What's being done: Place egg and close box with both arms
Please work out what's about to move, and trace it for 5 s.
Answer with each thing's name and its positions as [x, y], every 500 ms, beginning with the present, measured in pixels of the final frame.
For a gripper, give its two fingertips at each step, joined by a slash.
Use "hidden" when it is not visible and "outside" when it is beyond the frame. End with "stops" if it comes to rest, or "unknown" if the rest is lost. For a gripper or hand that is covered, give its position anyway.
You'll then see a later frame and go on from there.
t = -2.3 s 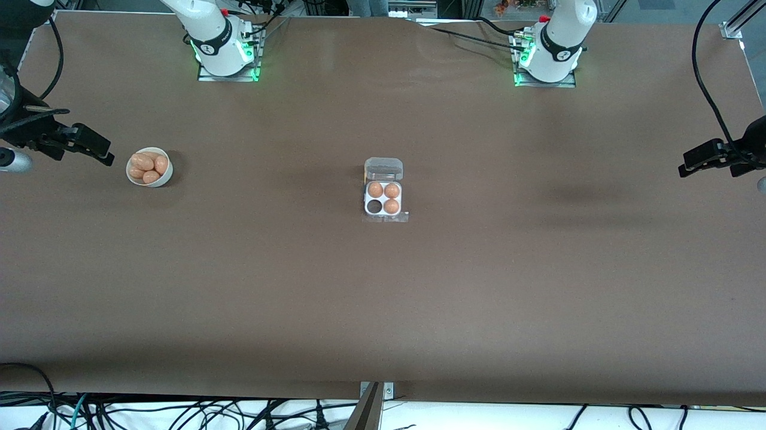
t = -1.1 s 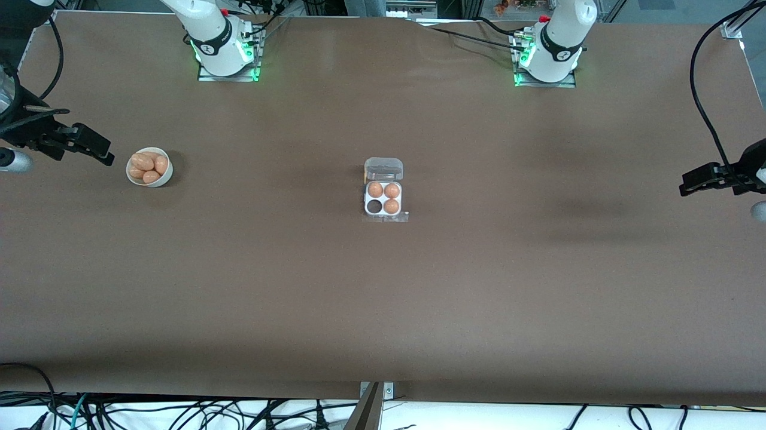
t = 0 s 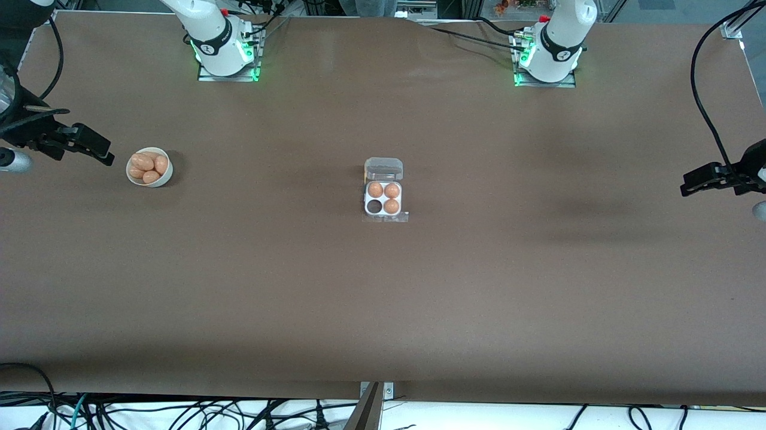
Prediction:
robot's right gripper: [63, 156]/[108, 161] [68, 157]/[112, 163] [81, 167]/[120, 174] [79, 168]/[112, 171] [106, 167]/[134, 165] [119, 163]/[145, 161] [125, 164]/[150, 162] [128, 164]/[150, 162] [133, 161]/[154, 160] stops

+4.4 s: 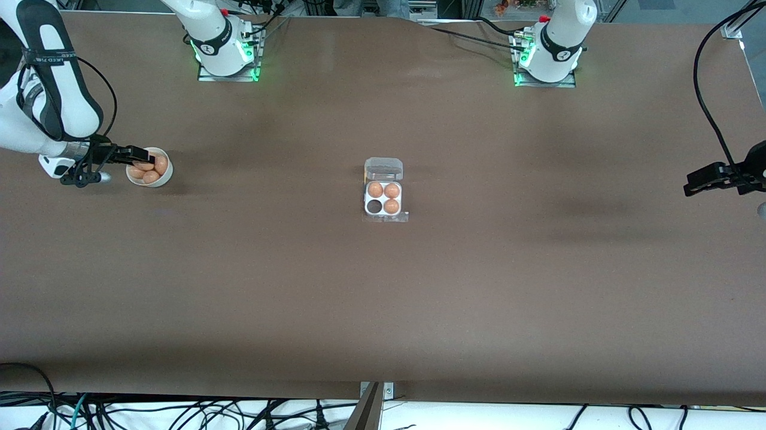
brown egg: [142, 162] [142, 162] [142, 162] [142, 162] [142, 162] [142, 162] [142, 162] [144, 162] [172, 168] [231, 179] [282, 191]
robot's right gripper: [135, 162]/[153, 160] [137, 162]/[153, 161] [139, 162]/[153, 161] [140, 162]/[153, 161] [141, 162]/[153, 162] [140, 163]/[152, 162] [139, 165]/[151, 163] [135, 167]/[147, 166] [165, 174]/[178, 177] [228, 181]/[241, 188] [281, 190]/[290, 202]

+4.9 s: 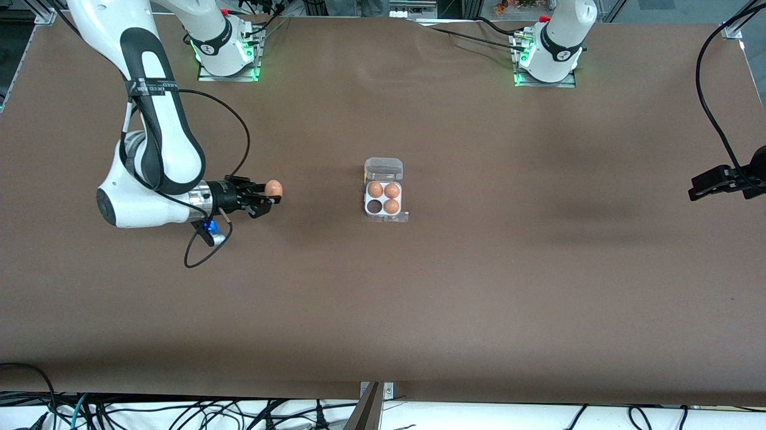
brown egg: [273, 189] [304, 196] [335, 203] [363, 206] [372, 201] stops
robot's left gripper: [692, 196]/[743, 193] [693, 196]/[743, 194] [693, 196]/[743, 194] [693, 196]/[744, 194] [693, 196]/[744, 194] [693, 196]/[744, 194] [693, 196]/[744, 194] [691, 196]/[742, 194] [629, 179]/[677, 182] [538, 145]/[575, 149] [479, 119]/[484, 120]
robot's right gripper: [267, 188]/[277, 198] [310, 196]/[317, 210] [338, 202]/[344, 217] [360, 201]/[366, 215] [370, 195]/[376, 209] [372, 194]/[378, 208] [374, 191]/[382, 213] [352, 209]/[363, 237] [286, 228]/[303, 252] [203, 233]/[234, 246] [128, 209]/[171, 214]

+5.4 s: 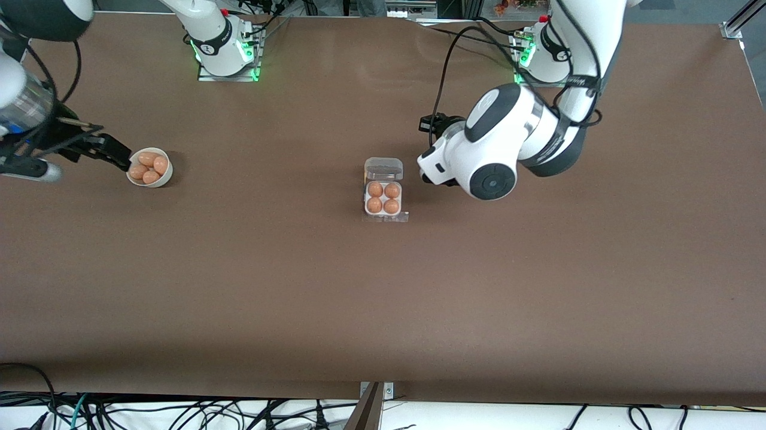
robot's left gripper: [437, 115]/[440, 116] [403, 124]/[406, 124] [385, 136]/[387, 136] [381, 145]/[384, 145] [380, 158]/[382, 158] [385, 178]/[390, 178] [414, 220]/[440, 216] [512, 234]/[556, 228] [620, 225]/[669, 223] [673, 218]/[721, 215] [656, 196]/[701, 195]
robot's right gripper: [78, 158]/[124, 167] [43, 151]/[90, 158] [50, 154]/[97, 160] [56, 158]/[102, 163] stops

